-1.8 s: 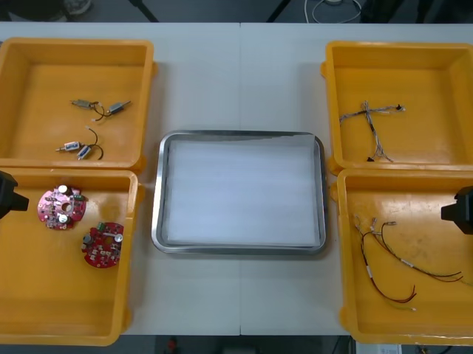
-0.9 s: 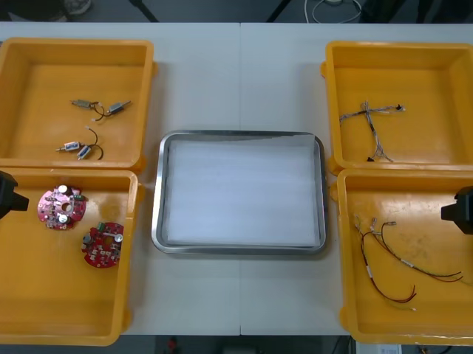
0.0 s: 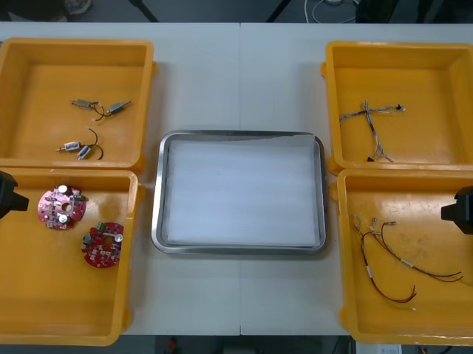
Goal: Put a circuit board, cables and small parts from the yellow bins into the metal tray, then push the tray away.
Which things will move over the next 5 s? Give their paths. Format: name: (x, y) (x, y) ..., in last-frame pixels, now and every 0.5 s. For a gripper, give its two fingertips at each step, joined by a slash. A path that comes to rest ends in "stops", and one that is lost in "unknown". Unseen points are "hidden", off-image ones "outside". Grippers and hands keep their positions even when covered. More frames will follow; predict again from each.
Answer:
red round circuit board: (62, 207) (62, 207) (62, 207) (62, 207) (62, 207) (62, 207) (62, 207) (63, 207) (64, 207) (65, 206) (48, 205)
robot's left gripper: (26, 205)/outside (26, 205)/outside (26, 205)/outside (27, 213)/outside (36, 210)/(8, 211) (59, 211)/(33, 213) (72, 215)/(48, 216) (79, 218)/(56, 218) (81, 224)/(60, 224) (74, 224)/(67, 224) (62, 225)/(54, 225)
robot's right gripper: (442, 215)/(472, 219) (442, 215)/(472, 219) (442, 215)/(472, 219) (442, 215)/(472, 219) (449, 209)/outside (450, 245)/outside (438, 256)/(466, 250) (421, 272)/(442, 259) (415, 272)/(433, 256) (405, 276)/(423, 261) (409, 268)/(409, 268)

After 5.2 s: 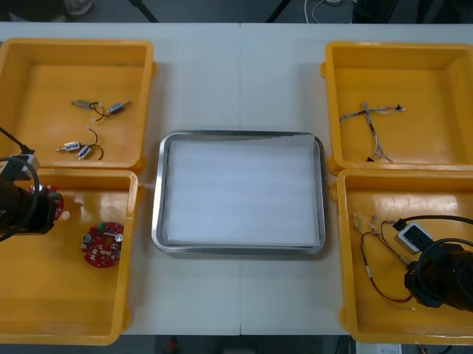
red round circuit board: (39, 204) (24, 180) (78, 185) (131, 189) (175, 195) (184, 201) (193, 208) (197, 211) stops
red, black and yellow cable: (411, 261) (439, 254) (440, 248) (441, 241) (442, 235) (441, 234) (441, 233) (438, 228) (435, 220) (421, 208) (363, 185)
robot's left gripper: (48, 224)/(40, 224) (32, 204)/(23, 204) (75, 184)/(66, 184) (146, 198)/(138, 197) (186, 216)/(178, 214) (200, 224)/(193, 222) (202, 228)/(195, 226) (210, 230)/(188, 223) (205, 217)/(181, 213) (186, 154)/(159, 155) (132, 123)/(106, 131)
robot's right gripper: (409, 267)/(409, 267) (439, 260)/(439, 260) (464, 255)/(464, 254) (460, 240)/(460, 240) (443, 239)/(443, 239) (440, 238)/(440, 237) (440, 238)/(440, 237) (440, 238)/(440, 237) (439, 236)/(439, 236) (421, 210)/(421, 210) (364, 190)/(364, 190)

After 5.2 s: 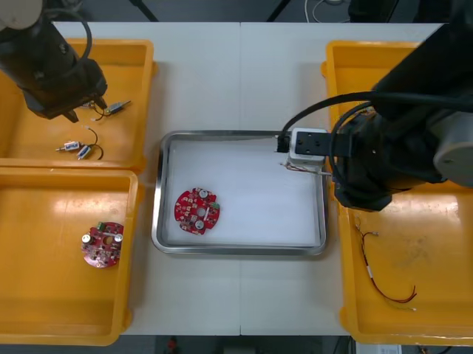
red, black and yellow cable: (336, 174) (310, 187) (290, 201) (272, 215) stops
small silver solenoid with white label: (73, 145) (73, 145) (73, 145) (73, 145) (73, 145) (73, 145) (73, 145) (73, 144) (71, 135) (72, 123) (98, 117)
robot's left gripper: (105, 108)/(81, 120) (75, 122)/(52, 136) (78, 127)/(59, 142) (80, 131)/(62, 146) (81, 137)/(63, 151) (79, 138)/(61, 152) (78, 144)/(67, 153) (76, 143)/(71, 148) (76, 135)/(70, 140) (71, 125)/(64, 129) (103, 108)/(94, 112)
robot's right gripper: (337, 178)/(337, 178) (286, 186)/(286, 186) (269, 209)/(269, 209) (273, 220)/(273, 220) (275, 232)/(275, 208) (294, 207)/(298, 183) (308, 163)/(317, 136) (366, 125)/(384, 102) (418, 116)/(443, 102) (425, 116)/(452, 109) (393, 104)/(418, 103)

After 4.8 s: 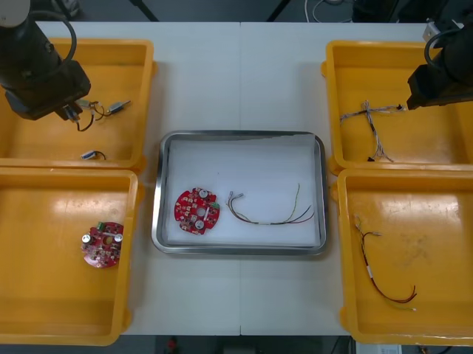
small silver solenoid with white label: (73, 115) (126, 119) (166, 154) (190, 172) (198, 177) (202, 179) stops
gray wire bundle with black connector: (374, 133) (374, 133) (374, 133) (374, 133) (374, 133) (376, 131) (393, 124) (399, 119) (352, 129) (305, 139) (267, 149)
robot's left gripper: (79, 112)/(72, 116) (132, 114)/(124, 117) (173, 155)/(164, 155) (199, 168)/(191, 168) (210, 175)/(193, 175) (213, 175)/(190, 174) (194, 149)/(168, 151) (146, 113)/(120, 120) (96, 99)/(73, 111) (89, 80)/(71, 95) (84, 81)/(68, 97)
robot's right gripper: (408, 107)/(435, 104) (383, 109)/(406, 108) (372, 124)/(394, 124) (363, 131)/(384, 130) (363, 136)/(382, 135) (373, 138)/(373, 138) (391, 124)/(391, 124) (407, 112)/(408, 112) (373, 95)/(374, 95) (308, 133)/(308, 132) (274, 153)/(274, 153)

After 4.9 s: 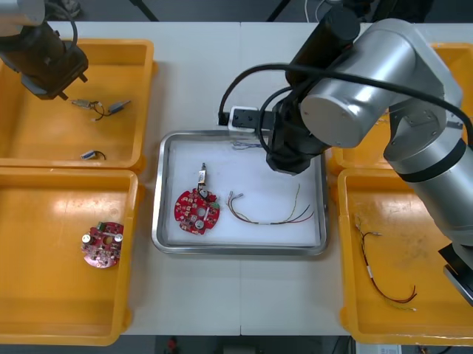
gray wire bundle with black connector: (268, 147) (267, 158) (266, 165) stops
small gray and brass solenoid: (84, 105) (84, 105) (85, 105) (85, 103) (94, 92) (134, 101) (182, 124) (210, 150) (214, 163) (216, 168) (219, 169)
robot's left gripper: (84, 81)/(68, 96) (87, 88)/(72, 103) (93, 99)/(79, 113) (89, 103)/(85, 107) (92, 86)/(87, 90) (127, 87)/(120, 90) (188, 123)/(181, 127) (220, 151)/(213, 152) (219, 164)/(213, 165) (227, 164)/(204, 167) (218, 161)/(194, 165)
robot's right gripper: (273, 150)/(273, 149) (270, 161)/(270, 161) (270, 177)/(270, 154) (273, 178)/(272, 155) (307, 163)/(318, 139) (346, 127)/(370, 114) (398, 152)/(427, 148) (430, 182)/(459, 184) (435, 213)/(464, 216) (432, 215)/(461, 218) (430, 212)/(458, 215)

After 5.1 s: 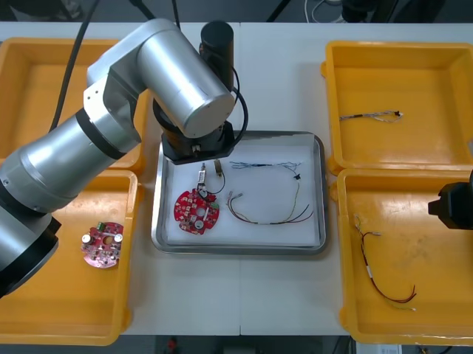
red round circuit board: (197, 211) (197, 211) (197, 211) (197, 211) (197, 211) (197, 211) (197, 211) (195, 210) (192, 201) (191, 180) (195, 161)
red, black and yellow cable: (269, 215) (269, 215) (269, 215) (269, 215) (269, 215) (269, 215) (269, 216) (267, 214) (263, 204) (261, 180) (264, 161)
small silver solenoid with white label: (202, 179) (202, 179) (202, 179) (202, 179) (202, 179) (202, 179) (202, 180) (201, 178) (197, 170) (195, 150) (199, 132)
gray wire bundle with black connector: (267, 166) (267, 166) (267, 166) (267, 166) (267, 166) (267, 166) (267, 166) (265, 165) (261, 157) (259, 136) (261, 119)
small gray and brass solenoid: (219, 169) (219, 169) (219, 169) (219, 169) (219, 169) (219, 169) (219, 169) (217, 168) (214, 160) (211, 140) (214, 123)
metal tray with white liner: (239, 192) (239, 192) (239, 192) (239, 192) (239, 192) (239, 192) (239, 193) (239, 192) (235, 182) (234, 159) (237, 140)
robot's left gripper: (216, 155)/(192, 160) (168, 142)/(141, 139) (86, 137)/(59, 140) (22, 171)/outside (17, 194)/outside stops
robot's right gripper: (429, 210)/(458, 211) (398, 209)/(424, 201) (329, 218)/(347, 198) (292, 247)/(302, 219) (257, 253)/(261, 225) (246, 268)/(247, 241) (242, 267)/(243, 242) (240, 255)/(240, 247) (237, 245)/(237, 238) (238, 217)/(238, 210) (242, 189)/(242, 183)

